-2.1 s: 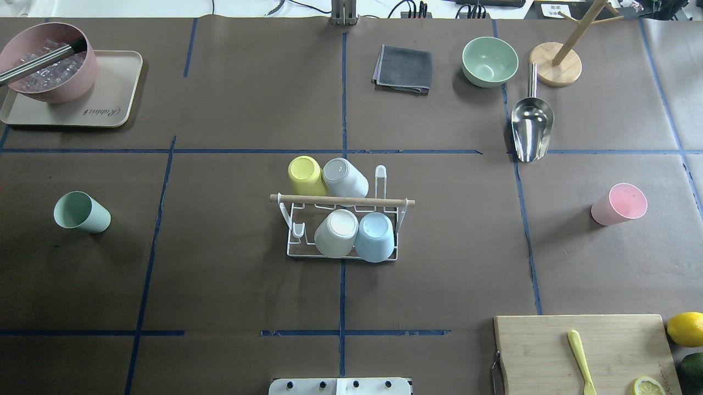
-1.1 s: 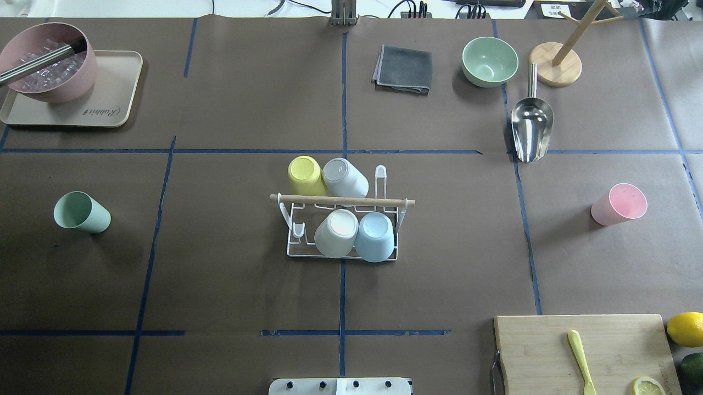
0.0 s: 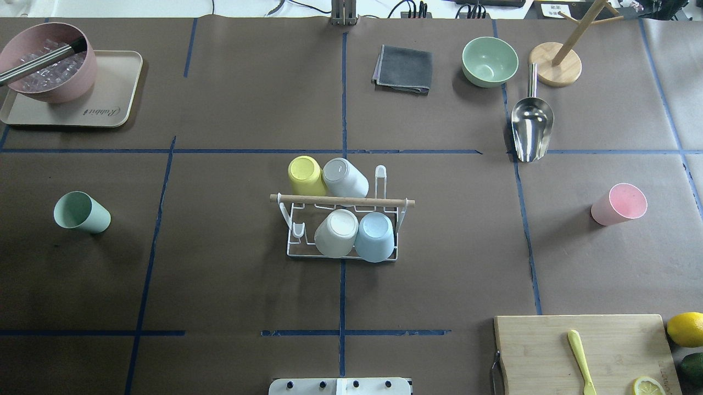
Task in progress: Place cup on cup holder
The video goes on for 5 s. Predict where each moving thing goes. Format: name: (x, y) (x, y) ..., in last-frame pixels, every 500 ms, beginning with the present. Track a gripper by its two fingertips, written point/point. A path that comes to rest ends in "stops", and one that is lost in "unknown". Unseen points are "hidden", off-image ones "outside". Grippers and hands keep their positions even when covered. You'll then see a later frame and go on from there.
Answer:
pink cup: (619, 204) (619, 204) (619, 204) (619, 204) (619, 204) (620, 205) (623, 212) (626, 213) (635, 194) (659, 153) (657, 136)
robot's left gripper: outside outside outside/(36, 141) (35, 150)/(75, 166) (59, 169)/(98, 182) (69, 167)/(107, 179) (79, 168)/(115, 180) (82, 177)/(118, 188) (74, 188)/(113, 196) (66, 198)/(108, 205) (65, 208)/(107, 215)
robot's right gripper: outside (628, 143)/(668, 147) (599, 155)/(639, 159) (595, 173)/(635, 177) (596, 186)/(635, 189) (592, 204)/(630, 205) (597, 216)/(635, 216) (602, 222)/(630, 221) (609, 204)/(636, 202) (634, 158)/(661, 153) (628, 142)/(653, 134)

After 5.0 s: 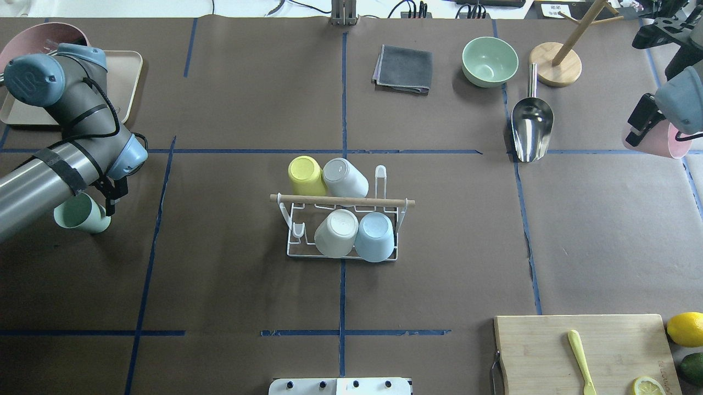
mint green cup: (82, 212) (83, 212) (84, 212) (90, 199) (111, 177) (160, 146) (186, 113) (212, 81) (245, 121) (264, 163) (267, 189)
pink cup: (658, 137) (636, 119) (613, 101) (604, 89) (596, 76) (580, 60) (550, 53) (493, 64) (433, 88) (399, 97) (383, 108)
robot's left gripper: (65, 208)/(107, 215) (66, 215)/(107, 222) (73, 221)/(104, 225) (71, 200)/(101, 204) (115, 176)/(139, 185) (160, 145)/(180, 158) (183, 105)/(199, 126) (214, 67)/(228, 98) (257, 103)/(272, 142) (274, 148)/(288, 188) (276, 175)/(286, 215)
robot's right gripper: (630, 143)/(655, 135) (597, 134)/(614, 121) (585, 117)/(591, 97) (592, 103)/(591, 80) (581, 89)/(580, 66) (567, 74)/(569, 51) (535, 65)/(541, 43) (474, 75)/(488, 54) (402, 106)/(417, 81) (381, 117)/(392, 87) (363, 120)/(372, 87)

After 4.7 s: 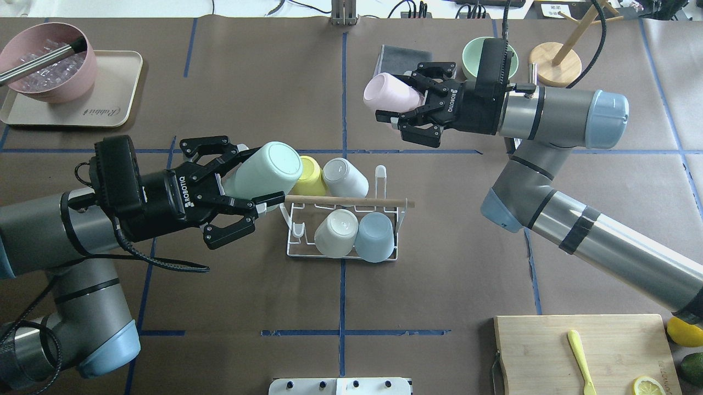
mint green cup: (264, 173) (269, 199) (285, 205) (299, 208) (298, 212) (293, 216) (297, 232) stops
pink cup: (393, 95) (378, 115) (373, 136) (371, 155) (375, 160) (378, 176) stops
robot's left gripper: (273, 155)/(287, 195) (278, 182)/(288, 222) (302, 178)/(312, 216) (307, 191)/(317, 227) (305, 196)/(314, 232) (301, 199)/(310, 233) (297, 196)/(308, 235) (289, 186)/(304, 235) (274, 139)/(295, 190) (268, 54)/(297, 102) (241, 16)/(274, 59)
robot's right gripper: (375, 114)/(385, 82) (359, 132)/(368, 98) (354, 157)/(361, 124) (356, 173)/(363, 140) (362, 178)/(367, 145) (369, 188)/(376, 144) (369, 180)/(376, 136) (370, 134)/(380, 92) (376, 104)/(392, 67) (388, 96)/(407, 66) (410, 94)/(434, 70)

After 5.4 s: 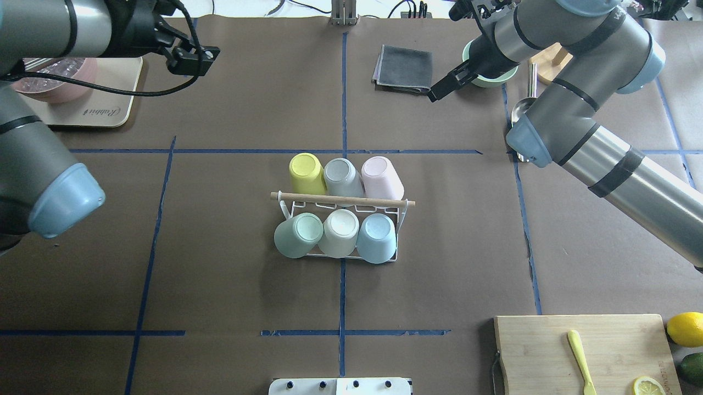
robot's left gripper: (179, 12)/(218, 54) (100, 54)/(143, 90) (36, 107)/(80, 131) outside/(25, 149) outside outside outside outside outside outside outside
robot's right gripper: (430, 97)/(458, 78) (461, 106)/(494, 93) (493, 114)/(530, 104) (535, 127)/(574, 120) (612, 126)/(653, 124) outside outside outside stops

